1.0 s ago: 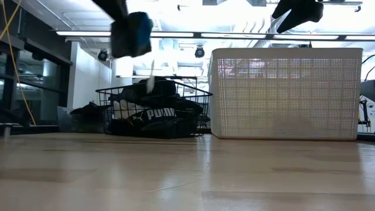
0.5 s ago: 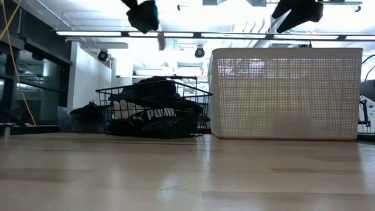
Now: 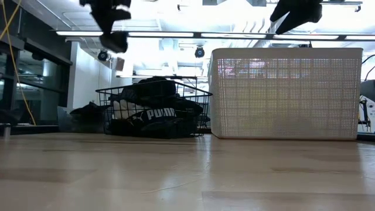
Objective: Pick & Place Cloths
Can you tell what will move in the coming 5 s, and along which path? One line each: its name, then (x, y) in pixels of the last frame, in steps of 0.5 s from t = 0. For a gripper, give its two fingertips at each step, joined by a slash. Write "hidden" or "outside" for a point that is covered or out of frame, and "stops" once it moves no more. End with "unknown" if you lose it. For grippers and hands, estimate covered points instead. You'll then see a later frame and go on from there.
rolled gray and blue socks: (114, 41) (94, 82) (97, 103) (96, 111) (96, 114) (99, 109) stops
robot's left gripper: (108, 37)/(108, 37) (88, 75)/(88, 75) (92, 97)/(92, 97) (92, 112)/(92, 112) (91, 119)/(91, 119) (88, 113)/(97, 115) (92, 101)/(103, 101) (105, 74)/(114, 70) (132, 57)/(136, 51) (141, 31)/(136, 19) (123, 28)/(113, 13)
robot's right gripper: (272, 21)/(278, 34) (270, 25)/(277, 37) (269, 25)/(277, 37) (269, 25)/(277, 37) (269, 25)/(277, 37) (269, 25)/(277, 37) (269, 24)/(278, 37) (270, 24)/(278, 37) (282, 24)/(291, 39) outside/(284, 11) outside/(278, 28)

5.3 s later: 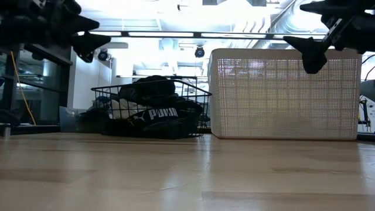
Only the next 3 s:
robot's left gripper: (111, 38)/(99, 24) (107, 53)/(98, 41) (108, 59)/(102, 50) (104, 68)/(99, 60) (101, 68)/(95, 59) (103, 69)/(99, 61) (103, 69)/(99, 60)
robot's right gripper: (296, 13)/(282, 40) (295, 36)/(283, 58) (299, 41)/(287, 64) (298, 41)/(286, 62) (324, 24)/(300, 53) stops

